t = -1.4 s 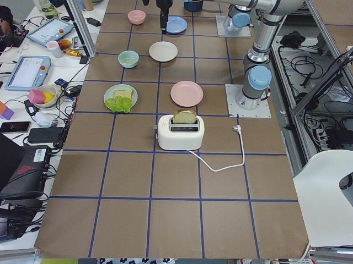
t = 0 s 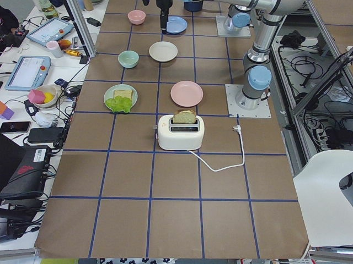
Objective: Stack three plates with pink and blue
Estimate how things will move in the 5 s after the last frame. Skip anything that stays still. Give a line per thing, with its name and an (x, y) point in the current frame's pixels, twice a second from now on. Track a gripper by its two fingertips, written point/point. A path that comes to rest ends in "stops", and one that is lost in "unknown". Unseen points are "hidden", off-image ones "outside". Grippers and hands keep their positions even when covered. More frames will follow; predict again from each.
pink plate: (186, 94) (186, 94) (186, 94) (186, 94) (186, 94) (183, 91) (177, 87) (170, 78) (162, 59) (158, 48) (161, 48)
blue plate: (174, 25) (174, 25) (174, 25) (174, 25) (174, 25) (174, 25) (174, 25) (173, 24) (169, 22) (167, 21) (166, 20)
robot's left gripper: (165, 34)/(166, 23) (165, 37)/(167, 26) (172, 53)/(172, 42) (182, 73)/(183, 62) (188, 85)/(189, 75) (188, 84)/(189, 80) (182, 80)/(182, 79) (169, 65)/(169, 65) (159, 45)/(159, 45) (157, 33)/(157, 32) (162, 35)/(162, 35)
robot's right gripper: outside outside outside (172, 4)/outside (173, 14)/(173, 8) (173, 18)/(174, 12) (173, 20)/(174, 15) (174, 20)/(174, 18) (172, 18)/(172, 17) (167, 10)/(167, 10) (166, 10)/(166, 10)

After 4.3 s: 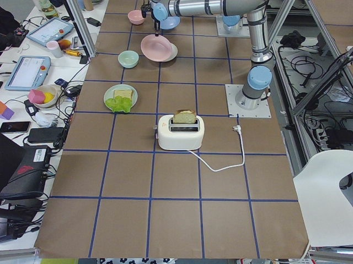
pink plate: (157, 48) (159, 48) (162, 48) (164, 49) (164, 51) stops
blue plate: (167, 21) (166, 20) (165, 19) (164, 18) (164, 18) (164, 18) (164, 18) (162, 20) (160, 26) (160, 36) (161, 43)
robot's left gripper: (157, 36)/(157, 36) (160, 34)/(160, 34) (165, 37)/(165, 37) (166, 39)/(166, 39) (165, 41)/(165, 41) (162, 42)/(162, 40) (155, 40)/(156, 33) (151, 35)/(151, 26) (153, 29)/(153, 19) (159, 34)/(159, 24) (162, 35)/(161, 25)
robot's right gripper: (169, 12)/(169, 12) (166, 10)/(166, 10) (166, 10)/(166, 10) (166, 10)/(166, 9) (166, 9)/(166, 9) (166, 9)/(166, 9) (166, 9)/(166, 9) (165, 11)/(165, 11) (163, 19)/(163, 18) (164, 29)/(165, 29) (169, 35)/(169, 35)

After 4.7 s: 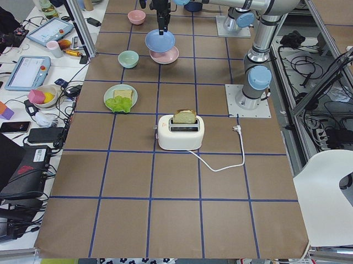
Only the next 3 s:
blue plate: (160, 41) (162, 45) (163, 50) stops
robot's right gripper: (167, 32)/(167, 32) (169, 37)/(169, 37) (169, 38)/(170, 38) (162, 31)/(164, 26) (156, 10)/(158, 2) outside outside

